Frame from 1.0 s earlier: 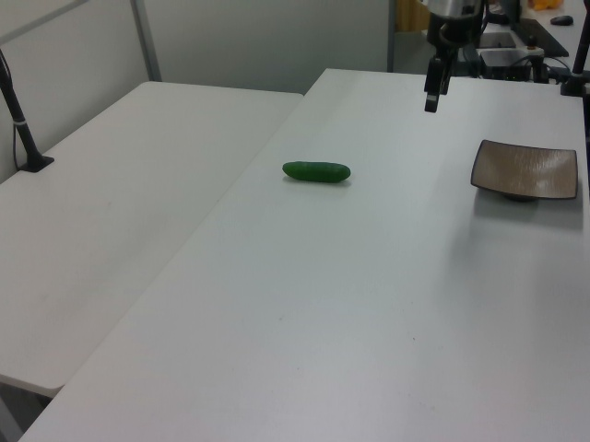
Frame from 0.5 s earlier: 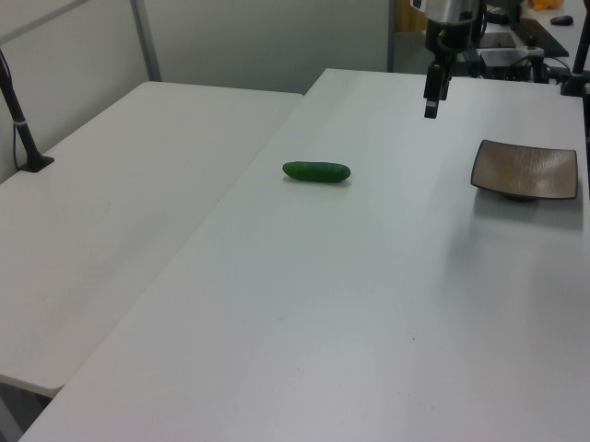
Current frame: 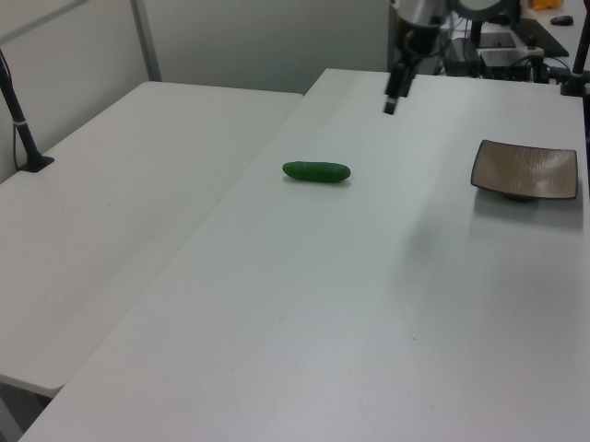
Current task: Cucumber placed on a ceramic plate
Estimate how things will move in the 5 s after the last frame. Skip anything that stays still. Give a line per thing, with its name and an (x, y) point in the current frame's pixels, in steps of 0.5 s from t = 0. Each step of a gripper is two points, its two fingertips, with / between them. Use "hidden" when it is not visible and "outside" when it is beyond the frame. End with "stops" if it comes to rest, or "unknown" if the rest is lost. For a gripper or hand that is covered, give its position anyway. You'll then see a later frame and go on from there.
green cucumber: (316, 171) (316, 171) (316, 171) (322, 165) (317, 144) (349, 139) (396, 137) (475, 128) (518, 135) (524, 166) (525, 173)
gripper: (402, 98)/(389, 113) (339, 111)/(320, 128) (327, 151)/(314, 176) (326, 158)/(319, 171) (321, 140)/(313, 151) (349, 134)/(342, 145) (394, 133)/(388, 146) (475, 125)/(469, 139) (518, 133)/(514, 145) (519, 131)/(514, 154) (495, 109)/(484, 130)

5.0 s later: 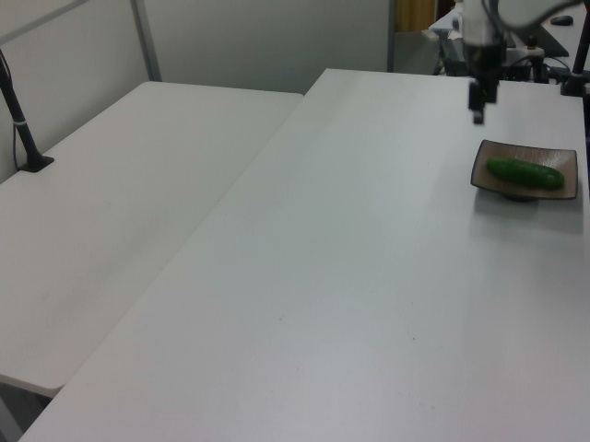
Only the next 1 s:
gripper: (492, 105)/(480, 125) (452, 61)/(436, 74) (443, 96)/(428, 112)

